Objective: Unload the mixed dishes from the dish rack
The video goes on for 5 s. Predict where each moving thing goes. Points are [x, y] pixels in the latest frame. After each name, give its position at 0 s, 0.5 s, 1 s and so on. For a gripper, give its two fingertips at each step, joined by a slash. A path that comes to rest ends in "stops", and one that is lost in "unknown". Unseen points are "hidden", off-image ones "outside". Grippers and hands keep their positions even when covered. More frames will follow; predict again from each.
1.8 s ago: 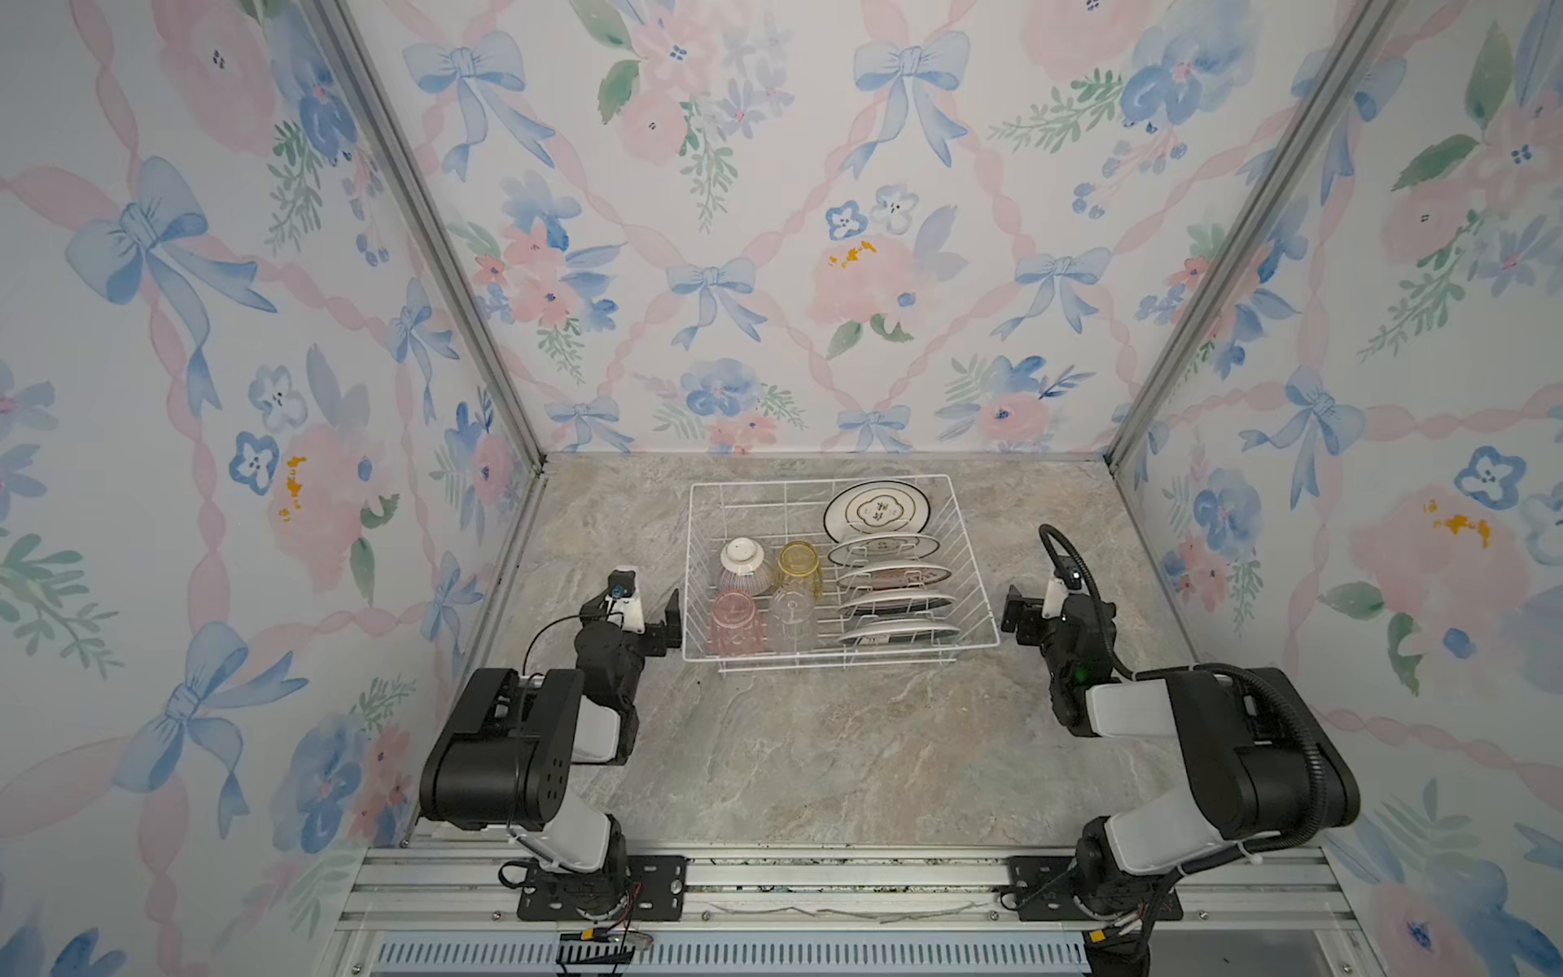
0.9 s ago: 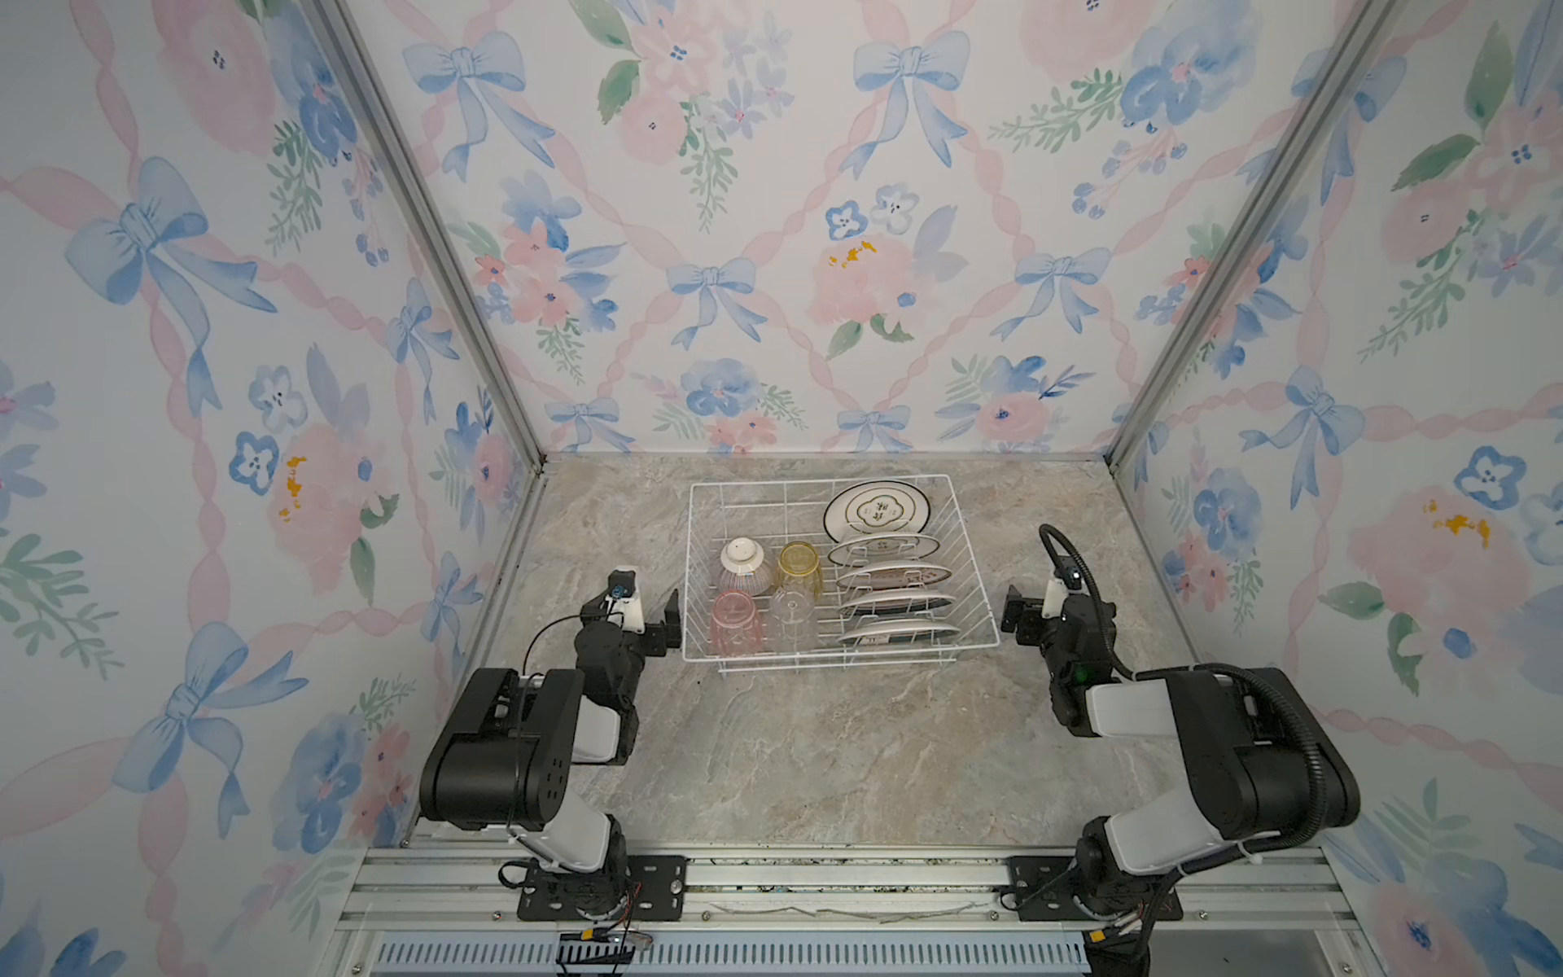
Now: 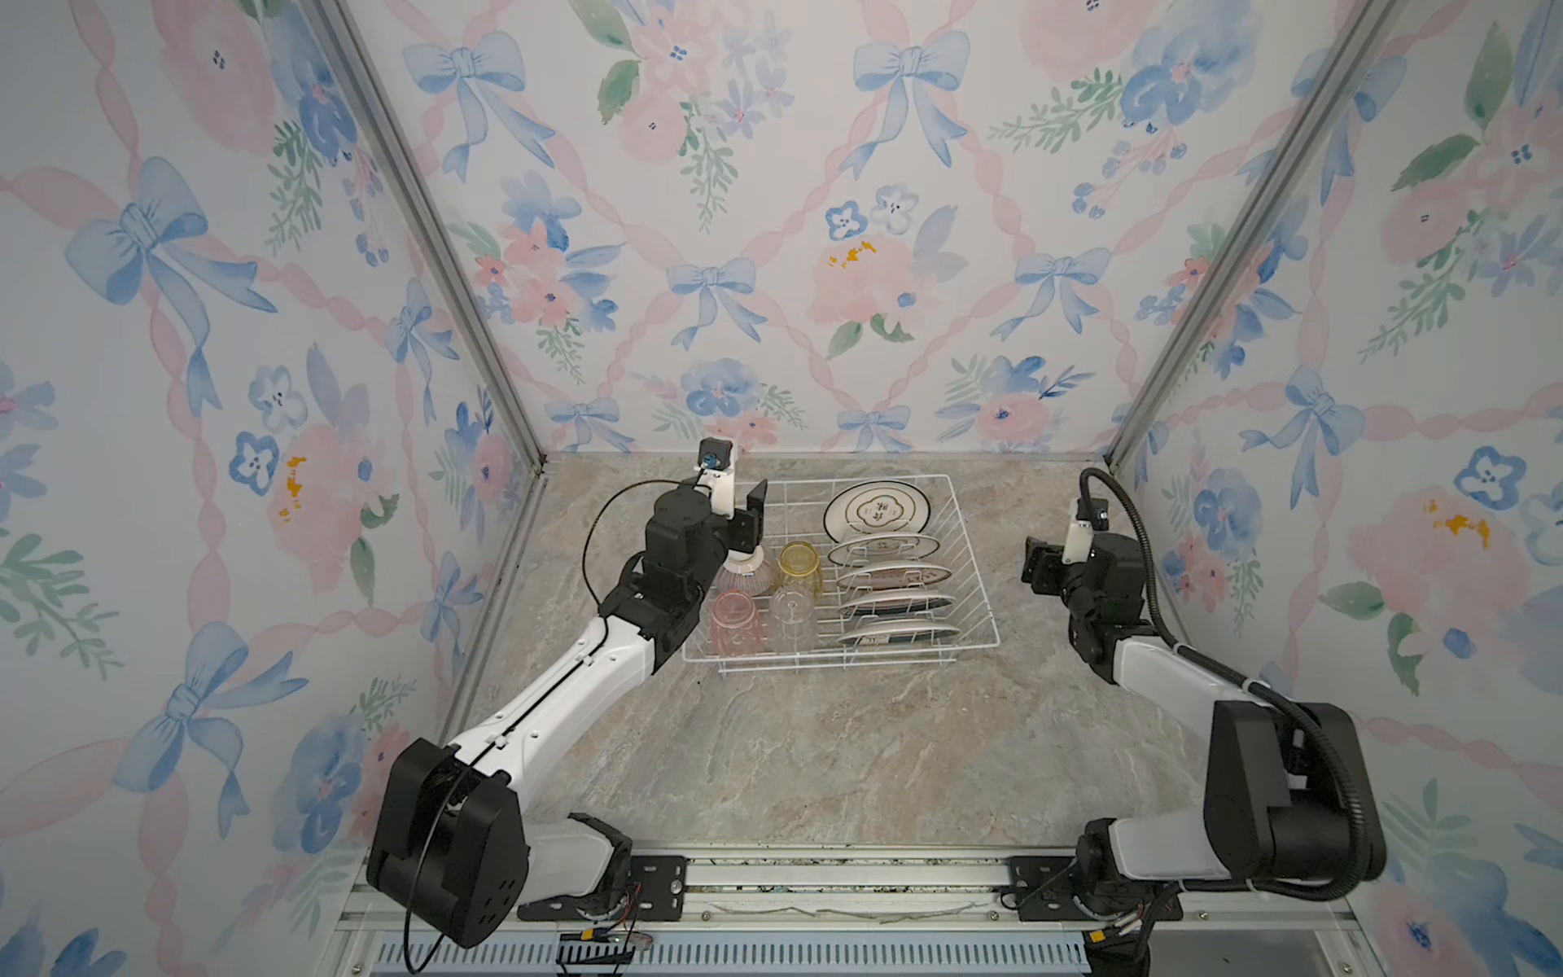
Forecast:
white plate with thin dark rim: [877, 513] [877, 513] [877, 513] [877, 513] [877, 513] [877, 513] [877, 513] [882, 508] [894, 506] [896, 457] [907, 457]
robot's left gripper: [717, 474]/[760, 484] [824, 450]/[850, 466] [836, 476]/[852, 489] [846, 490]/[859, 503] [846, 487]/[860, 500] [843, 481]/[856, 492] [849, 490]/[857, 497] [852, 490]/[855, 493] [862, 490]/[863, 492] [857, 447]/[858, 448] [852, 443]/[853, 443]
robot's right gripper: [1029, 540]/[1075, 544] [1010, 502]/[1050, 502] [1000, 515]/[1039, 514] [1004, 511]/[1044, 511] [1004, 510]/[1044, 510] [1003, 510]/[1043, 510] [1006, 490]/[1047, 490] [1005, 491]/[1045, 492] [1005, 494]/[1044, 495] [997, 505]/[1034, 505] [984, 491]/[1001, 494]

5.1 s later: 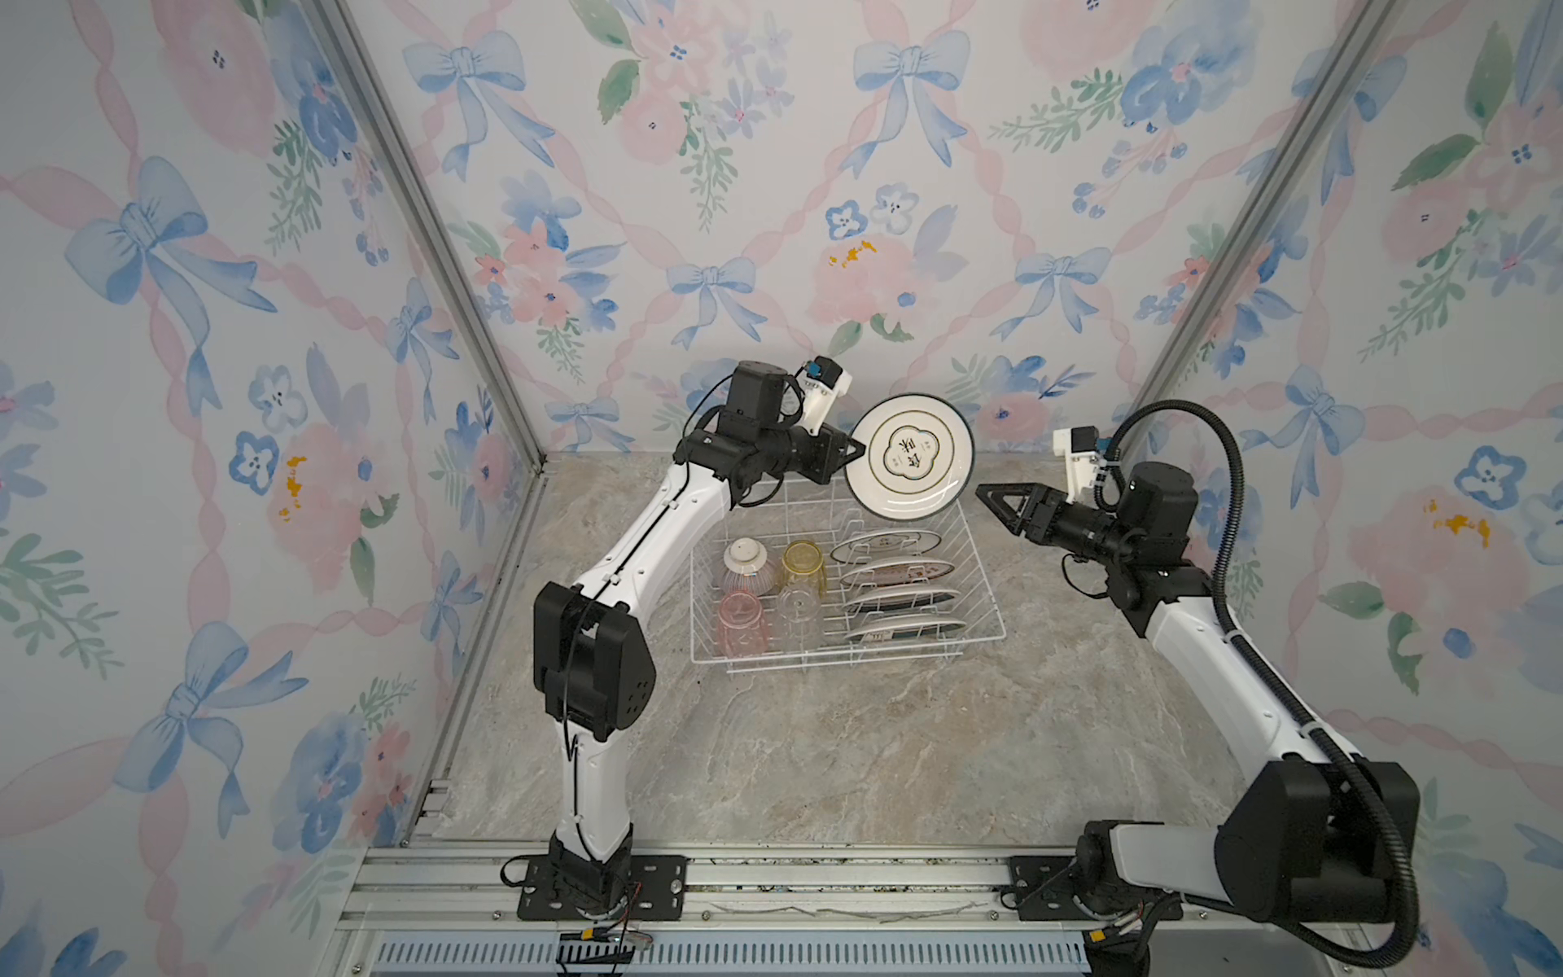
white plate with thin dark rim: [909, 457] [938, 471] [952, 491] [1020, 500] [1052, 552] [1036, 571] [1028, 580] stops
robot's left gripper: [860, 449]/[861, 449] [888, 462]/[889, 463] [903, 479]/[903, 479] [888, 479]/[901, 485] [849, 502]/[869, 513] [847, 504]/[866, 515] [848, 507]/[868, 519] [845, 518]/[865, 530] [854, 530]/[871, 545] [873, 533]/[885, 545] [883, 529]/[895, 544]
robot's right gripper: [979, 489]/[993, 493] [977, 484]/[988, 488] [981, 484]/[982, 484] [1072, 496]/[1073, 497] [1077, 558]/[1079, 560] [1059, 576]/[1061, 578] [1051, 591]/[1061, 603] [1056, 599]/[1073, 615] [1080, 574]/[1108, 596] [1078, 555]/[1107, 577] [1076, 554]/[1105, 576]

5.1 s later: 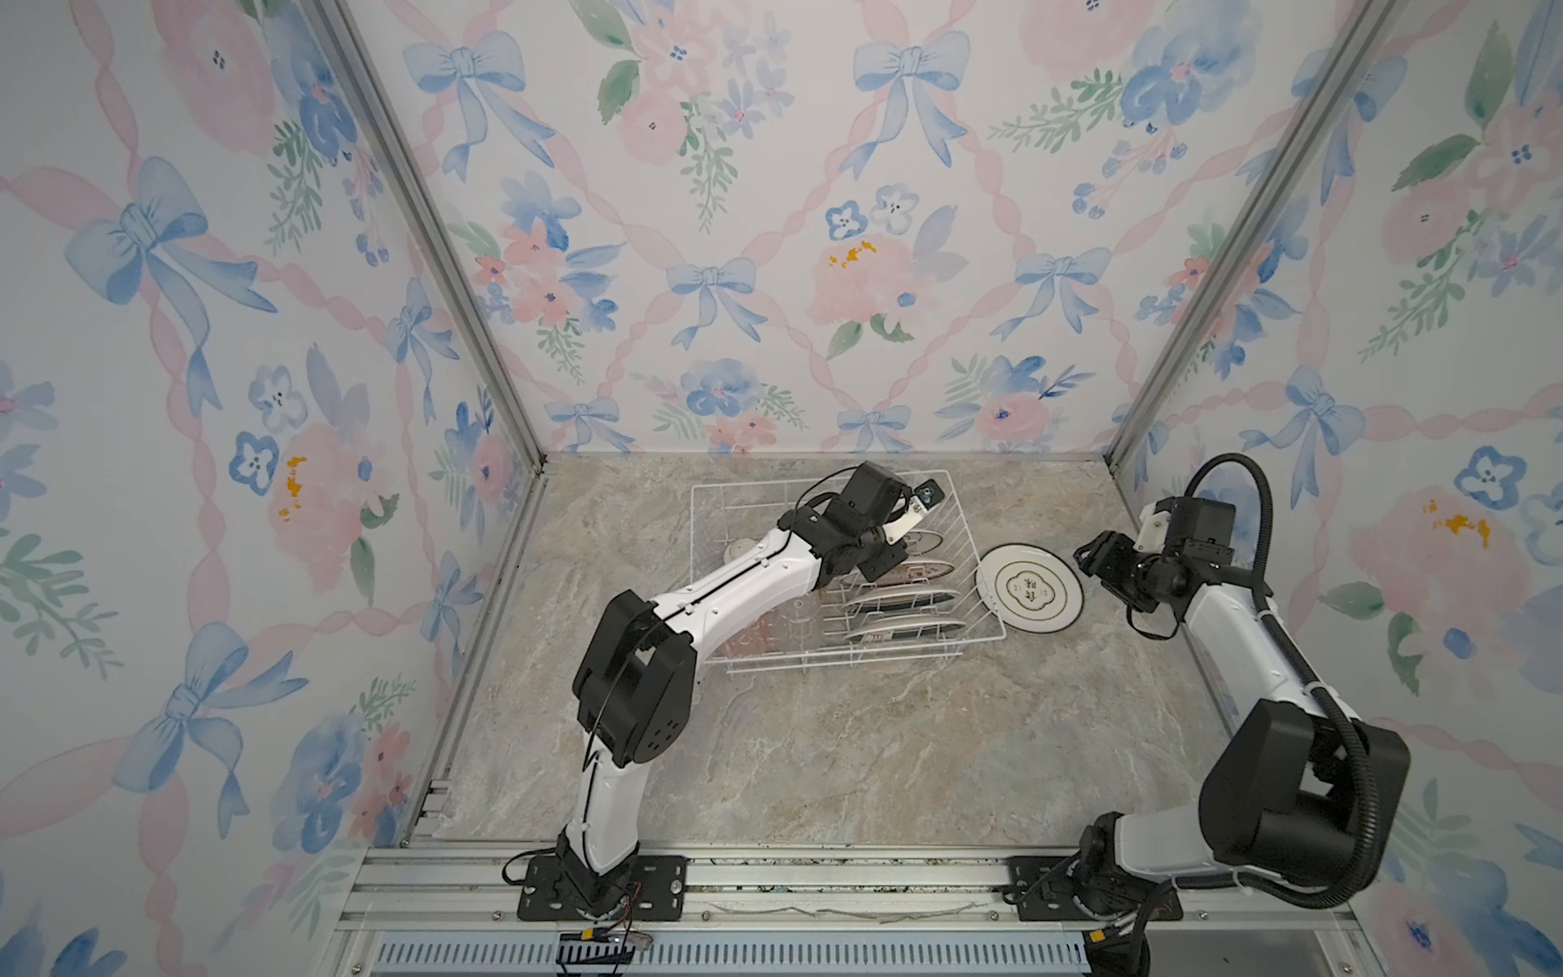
white plate with thin dark rim: [887, 547] [887, 545] [885, 541] [884, 536] [884, 513] [884, 470] [911, 457] [945, 470] [950, 474] [1028, 483] [1065, 569]
robot's left gripper: [883, 528]/[895, 545] [880, 516]/[890, 532] [878, 521]/[881, 526] [872, 510]/[874, 513] [861, 492]/[862, 494] [853, 454]/[854, 455] [866, 445]/[867, 446] [897, 459]/[897, 460] [904, 464]/[910, 466] [883, 483]/[900, 491] [841, 491]/[863, 502]
robot's right gripper: [1076, 554]/[1105, 575] [1077, 553]/[1106, 575] [1077, 552]/[1105, 575] [1076, 550]/[1104, 572] [1071, 545]/[1098, 566] [1049, 524]/[1070, 541] [996, 502]/[1004, 509] [980, 485]/[983, 490] [979, 483]/[979, 484] [1054, 495]/[1055, 496] [1088, 582]/[1090, 584]

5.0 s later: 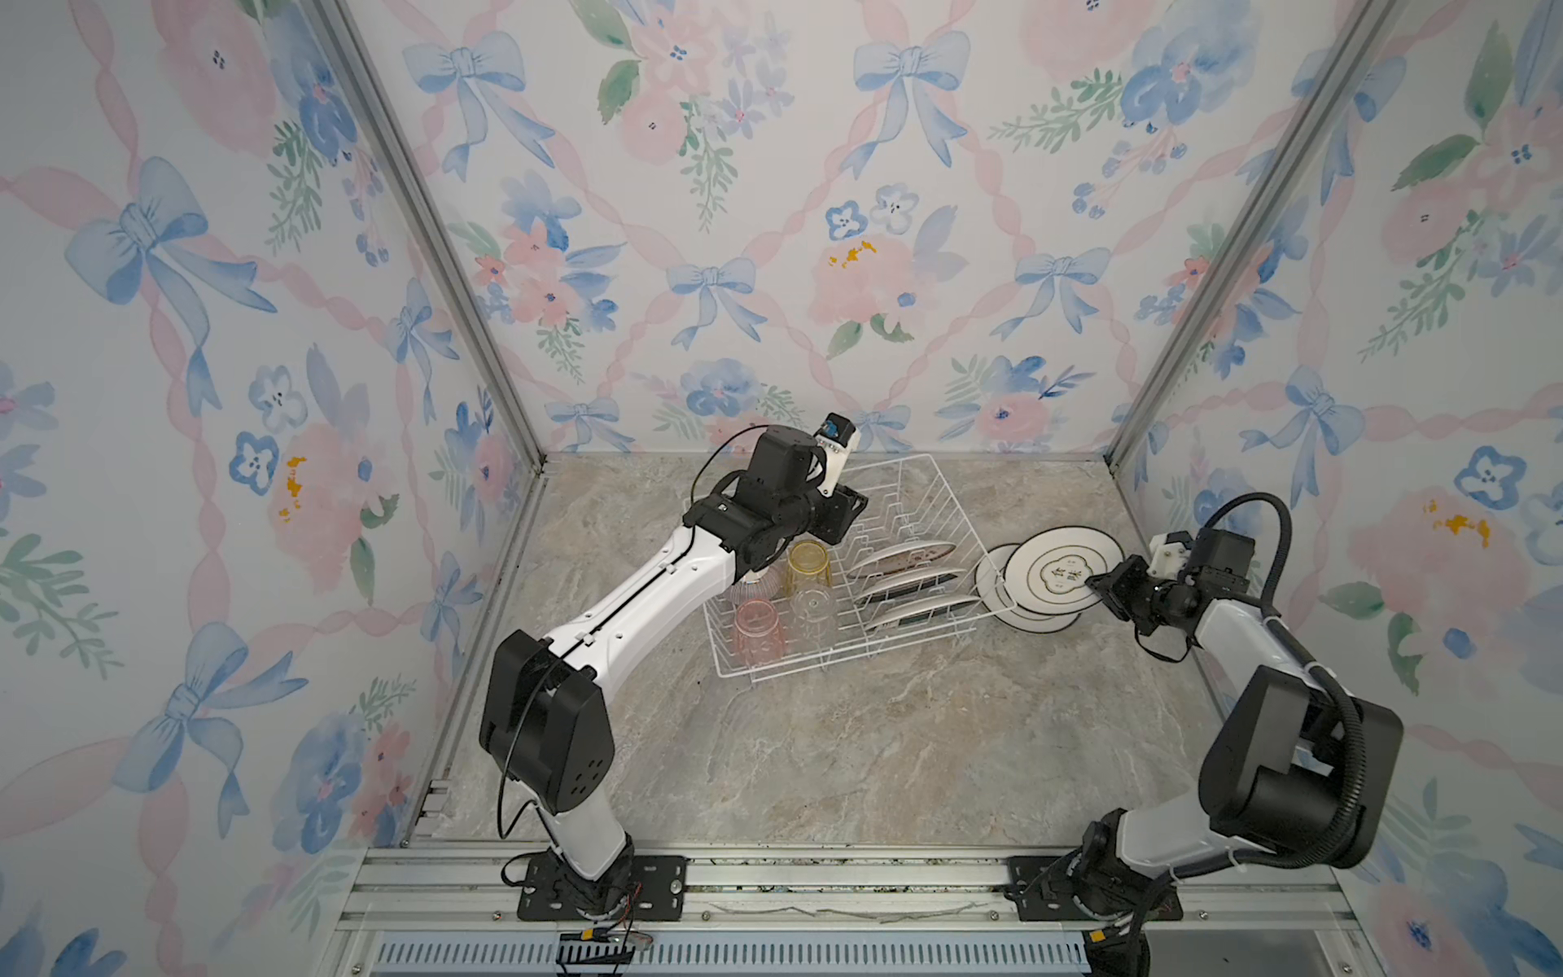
white plate with thin dark rim: [1065, 569] [1038, 574] [1031, 584] stops
robot's left gripper: [841, 491]/[863, 502] [842, 494]/[865, 507] [843, 498]/[865, 511] [845, 501]/[866, 514] [845, 506]/[867, 520] [843, 517]/[864, 530] [875, 540]/[891, 555] [893, 541]/[907, 559] [899, 547]/[909, 562] [894, 538]/[896, 542] [888, 529]/[889, 530]
robot's right gripper: [1088, 582]/[1090, 583] [1060, 587]/[1061, 589] [1051, 596]/[1057, 605] [1054, 607]/[1069, 626] [1056, 619]/[1078, 637] [1044, 609]/[1069, 626] [1073, 600]/[1100, 618] [1077, 575]/[1103, 593] stops

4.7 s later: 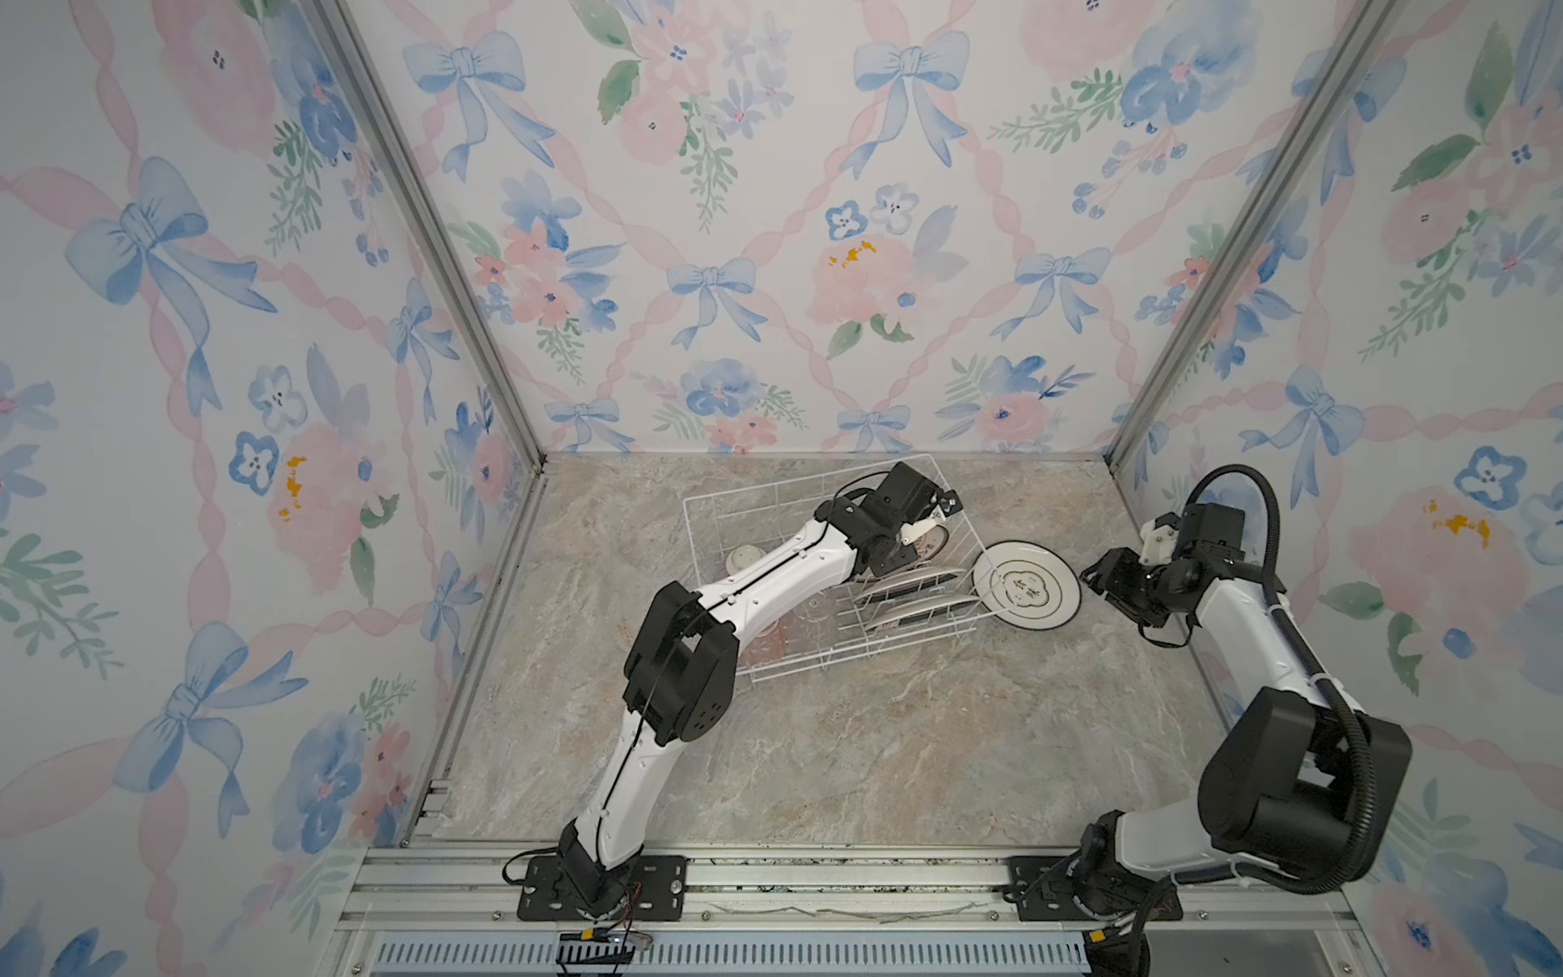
plate with orange sunburst: [899, 550] [900, 524] [901, 499] [912, 481] [941, 495] [970, 508] [987, 506] [1001, 503] [1046, 543] [1063, 581] [1053, 586]
robot's left gripper: [888, 533]/[890, 535] [887, 527]/[887, 528] [882, 487]/[882, 489] [879, 455]/[880, 456] [900, 468]/[901, 469] [925, 487]/[925, 488] [933, 485]/[936, 486] [922, 483]/[937, 491] [867, 513]/[885, 525] stops
robot's right gripper: [1083, 577]/[1108, 596] [1082, 577]/[1107, 596] [1082, 562]/[1106, 579] [1049, 520]/[1065, 529] [1003, 508]/[1011, 510] [1004, 503]/[1008, 504] [1004, 502]/[1005, 502] [1033, 500]/[1034, 500] [1092, 551]/[1094, 553] [1088, 587]/[1090, 589] [1079, 588]/[1080, 590]

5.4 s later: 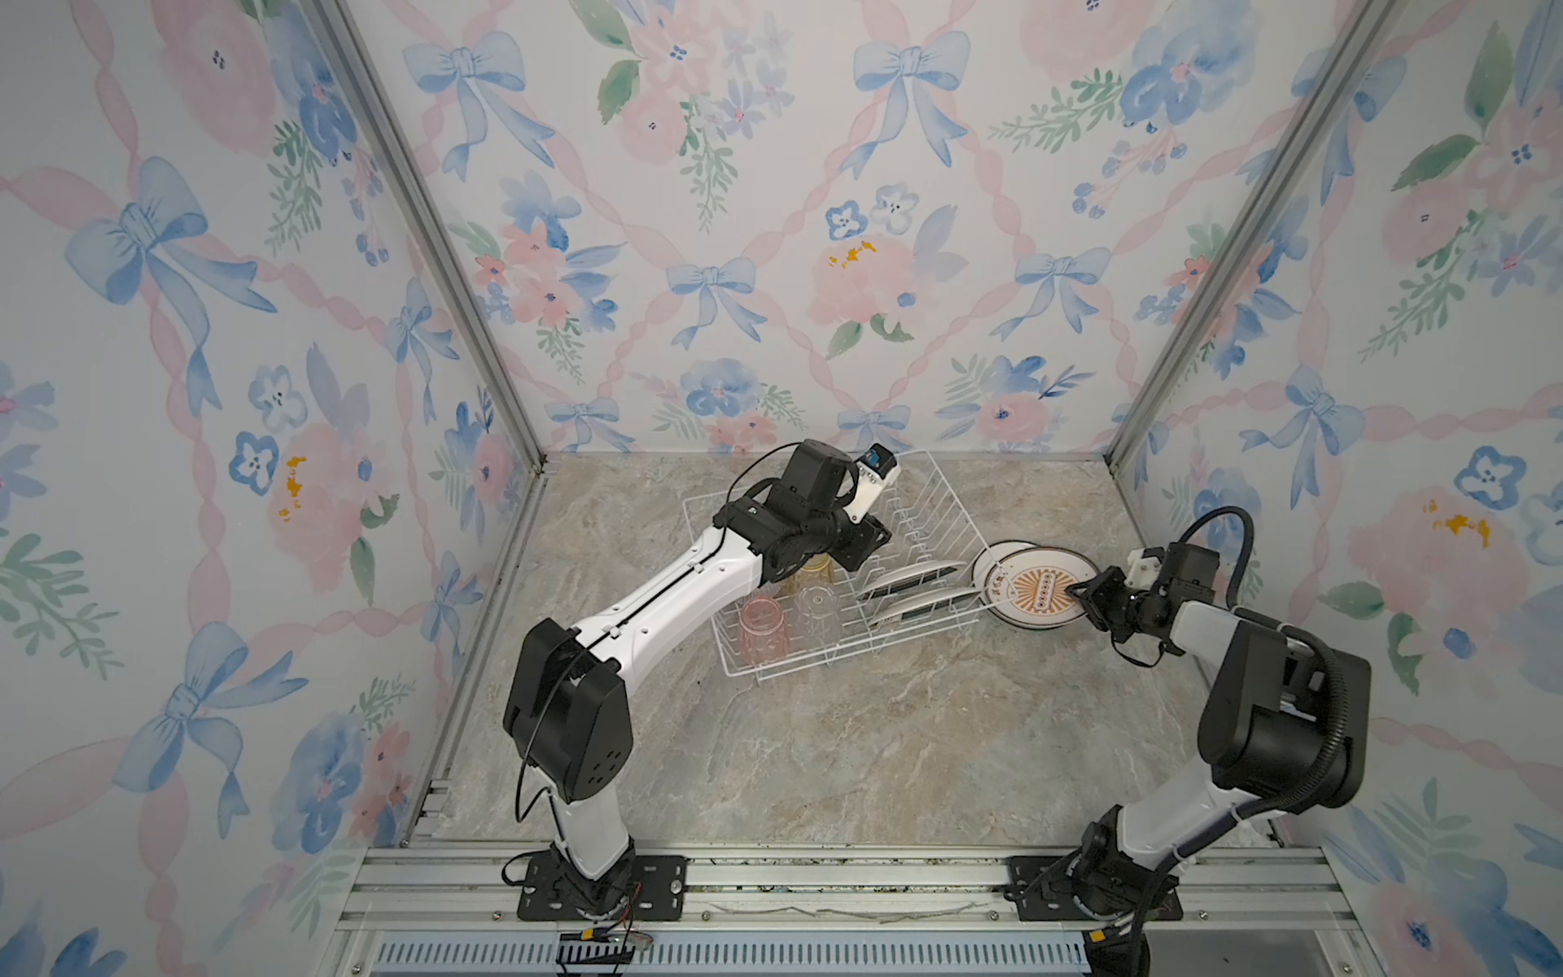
plate with wide dark green rim: [909, 581] [909, 581] [909, 581] [909, 581] [909, 581] [909, 581] [909, 581] [910, 579] [911, 575] [915, 566] [923, 545]
robot's left gripper: [868, 522]/[887, 536] [869, 522]/[887, 537] [869, 523]/[887, 538] [871, 535]/[889, 551] [878, 551]/[894, 568] [900, 565]/[912, 584] [903, 567]/[913, 585] [904, 560]/[905, 561] [903, 557]/[904, 558] [900, 553]/[901, 555] [901, 520]/[902, 521]
robot's right gripper: [1066, 589]/[1071, 596] [1060, 596]/[1075, 614] [1058, 608]/[1084, 627] [1045, 603]/[1074, 621] [1062, 602]/[1092, 622] [1080, 573]/[1111, 594] stops

